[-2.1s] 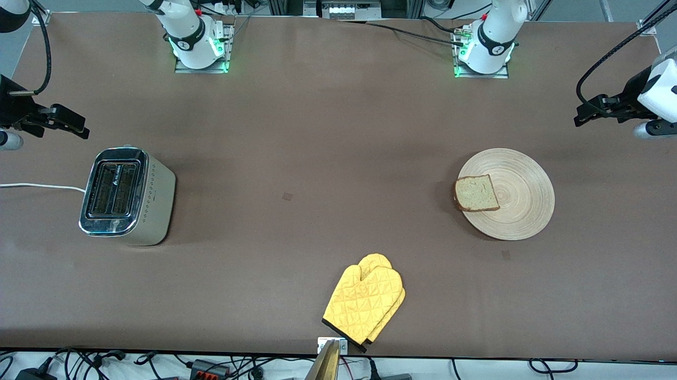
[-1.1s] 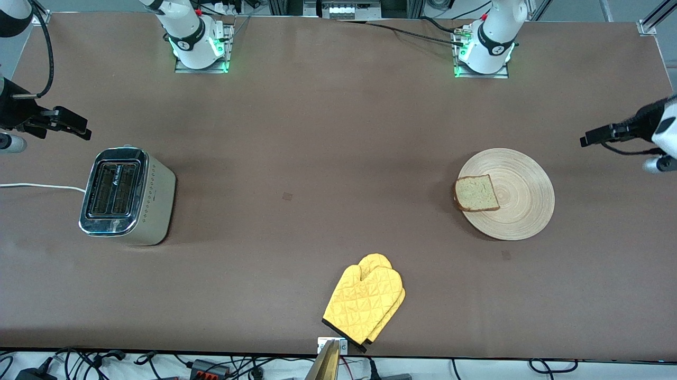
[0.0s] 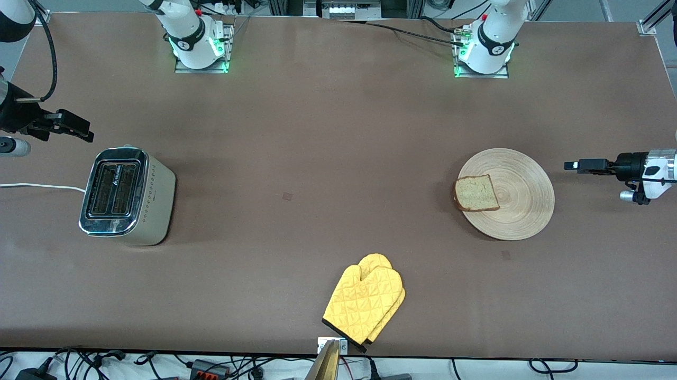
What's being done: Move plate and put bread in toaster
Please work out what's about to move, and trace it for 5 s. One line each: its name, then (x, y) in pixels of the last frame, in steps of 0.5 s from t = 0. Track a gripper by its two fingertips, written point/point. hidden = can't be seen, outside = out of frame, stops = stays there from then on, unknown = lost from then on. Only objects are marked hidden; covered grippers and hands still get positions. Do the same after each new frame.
round wooden plate: (506, 193) (506, 193) (506, 193) (505, 193) (502, 194) (499, 195) (496, 196) (473, 194) (438, 194) (399, 192) (356, 189)
slice of bread: (477, 193) (477, 193) (477, 193) (477, 193) (473, 194) (470, 195) (465, 195) (441, 194) (406, 190) (366, 186) (324, 182)
robot's left gripper: (565, 166)/(577, 170) (557, 164)/(568, 164) (546, 169)/(557, 168) (537, 176)/(546, 175) (531, 180)/(538, 179) (531, 180)/(534, 180) (530, 181)/(532, 181) (511, 178)/(511, 179) (483, 179)/(483, 179) (439, 182)/(439, 183) (397, 179)/(397, 180)

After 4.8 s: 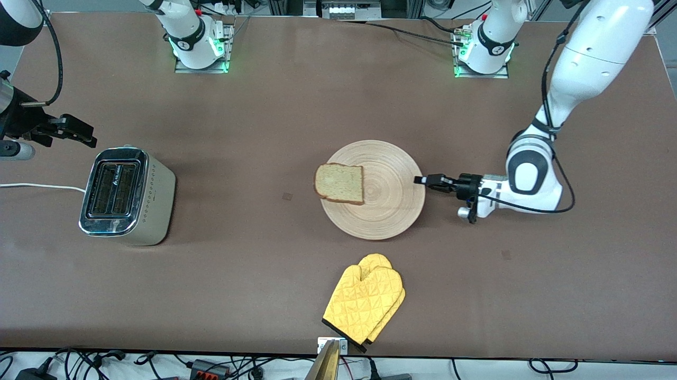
round wooden plate: (372, 190) (336, 187) (317, 183) (308, 184) stops
slice of bread: (340, 183) (303, 182) (285, 181) (276, 181) (274, 183) (275, 184) (276, 184) (276, 184) (276, 184) (276, 184) (269, 183)
robot's left gripper: (414, 180)/(415, 181) (377, 175)/(378, 176) (358, 172)/(359, 172) (343, 169)/(344, 169) (342, 171)/(344, 172) (345, 174)/(349, 176) (379, 179)/(384, 182) (447, 173)/(452, 175) (522, 162)/(538, 166) (572, 135)/(609, 141) (561, 119)/(603, 128)
robot's right gripper: (52, 143)/(93, 144) (54, 148)/(96, 148) (52, 151)/(96, 149) (70, 152)/(110, 151) (114, 154)/(150, 149) (179, 175)/(213, 169) (214, 176)/(244, 173) (232, 179)/(259, 177) (243, 182)/(262, 181) (249, 183)/(258, 182) (253, 182)/(254, 182)

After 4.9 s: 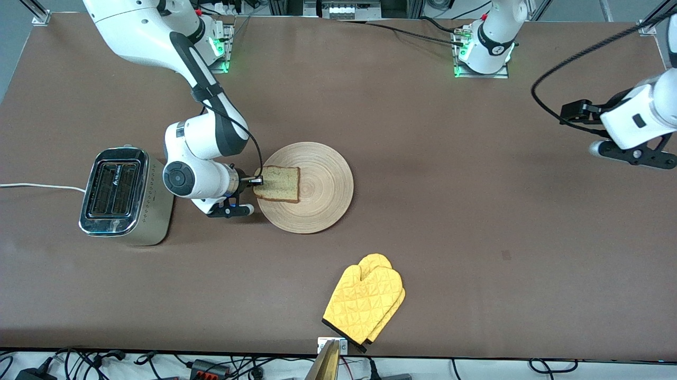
slice of bread: (276, 184) (227, 180) (178, 176) (133, 174) (101, 175) (108, 181) (115, 189) stops
robot's left gripper: (564, 120)/(605, 129) (586, 130)/(630, 134) (587, 112)/(628, 113) (584, 116)/(625, 115) (579, 117)/(620, 117) stops
robot's right gripper: (253, 182)/(254, 182) (244, 182)/(245, 182) (149, 165)/(151, 165) (76, 160)/(77, 160) (71, 167)/(73, 167) (79, 172)/(81, 172) (83, 176)/(93, 177) (63, 171)/(105, 178) (55, 173)/(101, 181) (31, 189)/(72, 197) (20, 182)/(61, 187)

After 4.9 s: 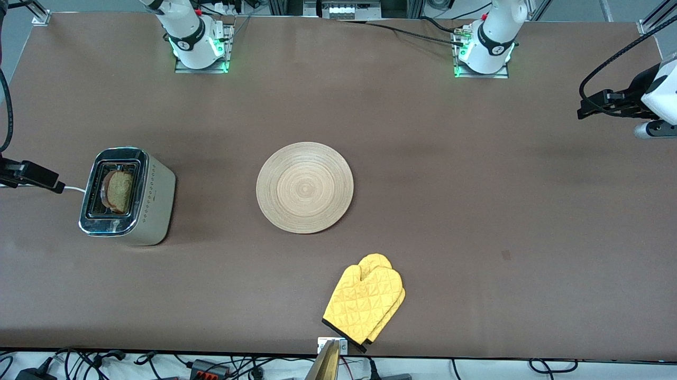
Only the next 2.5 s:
robot's right gripper: (20, 184)/(61, 189) (27, 169)/(68, 174) (37, 146)/(77, 149) (38, 137)/(78, 140) stops

